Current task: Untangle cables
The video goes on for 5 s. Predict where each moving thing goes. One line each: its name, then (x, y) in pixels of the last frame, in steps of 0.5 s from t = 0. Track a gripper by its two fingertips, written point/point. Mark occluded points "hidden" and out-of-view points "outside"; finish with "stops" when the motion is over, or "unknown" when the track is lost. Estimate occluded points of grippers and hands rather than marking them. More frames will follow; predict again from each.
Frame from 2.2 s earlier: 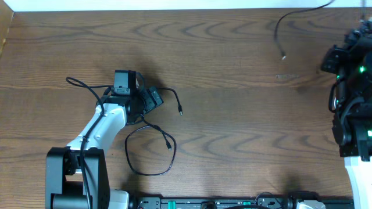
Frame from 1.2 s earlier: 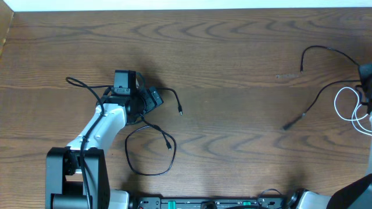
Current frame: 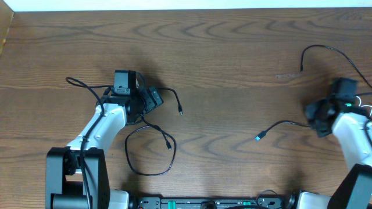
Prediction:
long black USB cable: (343, 99) (343, 99) (343, 99) (343, 99) (343, 99) (342, 98) (340, 92) (338, 84) stops
robot's right gripper: (313, 119)/(313, 119) (278, 124)/(278, 124) (266, 131)/(266, 131) (265, 126)/(265, 126) (267, 126)/(267, 126) (267, 127)/(267, 127) (270, 101)/(270, 101) (289, 90)/(289, 90) (316, 91)/(316, 91) (270, 83)/(270, 83) (227, 100)/(228, 100)

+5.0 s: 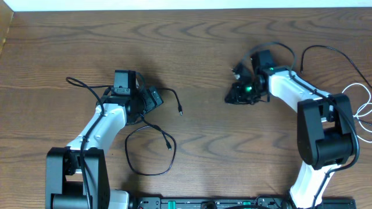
short black cable: (153, 134) (153, 134) (153, 134) (153, 134) (153, 134) (165, 127) (181, 119) (199, 110) (241, 92) (252, 70) (265, 52)
robot's right gripper: (227, 100)/(228, 100) (195, 120)/(205, 117) (171, 156)/(179, 154) (168, 156)/(174, 155) (169, 154)/(173, 154) (173, 152)/(173, 152) (187, 143)/(187, 143) (208, 102)/(208, 102) (275, 69)/(275, 69) (287, 56)/(287, 56) outside

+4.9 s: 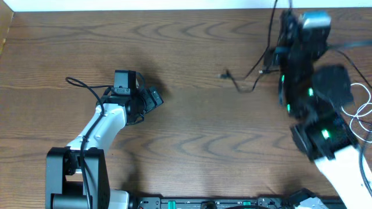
short black cable: (262, 52) (278, 50) (280, 68) (280, 79) (281, 82) (281, 82) (283, 82) (284, 82) (286, 85) stops
robot's right gripper: (289, 7)/(289, 7) (307, 26)/(307, 26) (317, 68)/(317, 68) (310, 86)/(310, 86) (311, 97)/(324, 102) (306, 93)/(334, 104) (303, 76)/(304, 76) (322, 92)/(322, 92) (324, 99)/(324, 99) (273, 85)/(273, 85) (254, 90)/(254, 90)

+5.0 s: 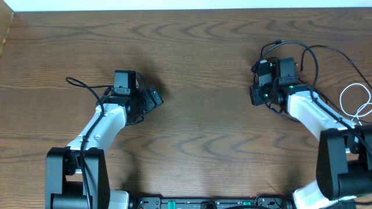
long black USB cable: (336, 83) (338, 80) (340, 78) stops
short black cable: (286, 85) (296, 80) (301, 78) (303, 77) stops
robot's left gripper: (140, 110)/(161, 97) (140, 110)/(161, 97) (140, 110)/(161, 97) (140, 110)/(161, 97) (140, 110)/(161, 97) (140, 110)/(161, 97) (140, 110)/(161, 97) (140, 110)/(161, 97) (139, 108)/(160, 95) (130, 89)/(153, 77) (121, 99)/(143, 88)
robot's right gripper: (254, 90)/(254, 90) (266, 89)/(266, 89) (292, 89)/(294, 89) (246, 90)/(264, 89) (233, 94)/(256, 90) stops

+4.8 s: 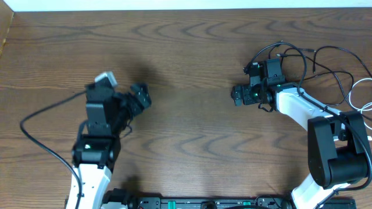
robot's left gripper: (121, 99)/(145, 87) (114, 99)/(136, 89) (108, 115)/(130, 105) (108, 123)/(130, 113) (111, 119)/(140, 116) (114, 117)/(144, 118) stops
robot's right gripper: (233, 94)/(256, 90) (233, 94)/(256, 90) (233, 94)/(256, 90) (233, 94)/(256, 90) (233, 94)/(256, 90) (233, 94)/(256, 90) (233, 94)/(256, 90) (233, 94)/(256, 90) (241, 74)/(270, 66) (269, 88)/(307, 72) (272, 110)/(310, 95)

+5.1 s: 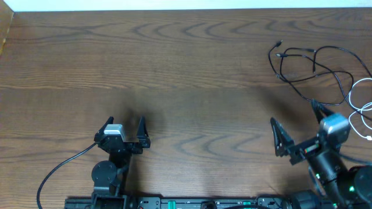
robot's right gripper: (273, 116)/(310, 101) (270, 130)/(304, 119) (273, 118)/(309, 106) (262, 121)/(293, 111) (261, 123)/(290, 114) stops

